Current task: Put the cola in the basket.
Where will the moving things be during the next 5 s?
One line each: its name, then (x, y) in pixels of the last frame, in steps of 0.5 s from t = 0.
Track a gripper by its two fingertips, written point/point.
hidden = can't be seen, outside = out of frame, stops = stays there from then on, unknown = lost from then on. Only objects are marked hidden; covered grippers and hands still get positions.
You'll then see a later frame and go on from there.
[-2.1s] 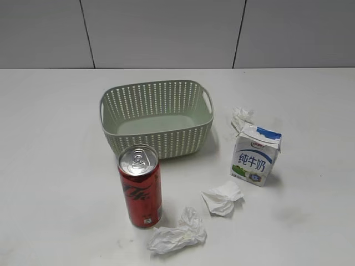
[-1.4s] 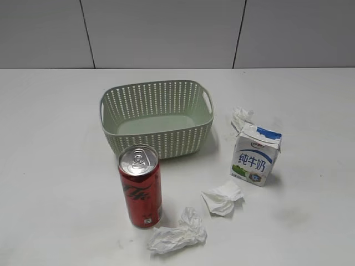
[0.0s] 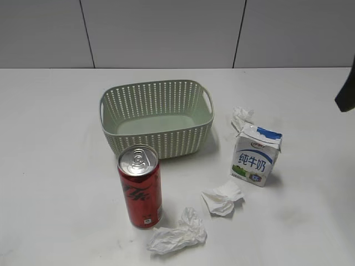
red cola can: (141, 187) (141, 187) (141, 187) (142, 187) (142, 187) (141, 187) (141, 148) (144, 64) (177, 71) (177, 92) (170, 107)
robot's right gripper: (343, 106)/outside (230, 100)/(264, 90) (125, 157)/(161, 135) (123, 170)/(159, 145) (122, 194)/(156, 169) (128, 200)/(157, 179) (118, 186)/(148, 166) (127, 63)/(158, 42) (165, 75)/(190, 61) (166, 94)/(186, 81) (163, 109)/(182, 96)

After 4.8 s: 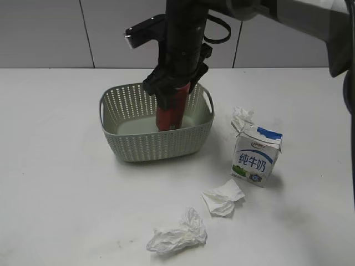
red cola can: (173, 104) (166, 110) (163, 109) (167, 109) stops
robot's right gripper: (165, 106)/(184, 93) (158, 112)/(177, 100) (155, 112)/(178, 98) (154, 74)/(179, 61) (197, 26)/(227, 16) (327, 22)/outside outside outside outside outside outside

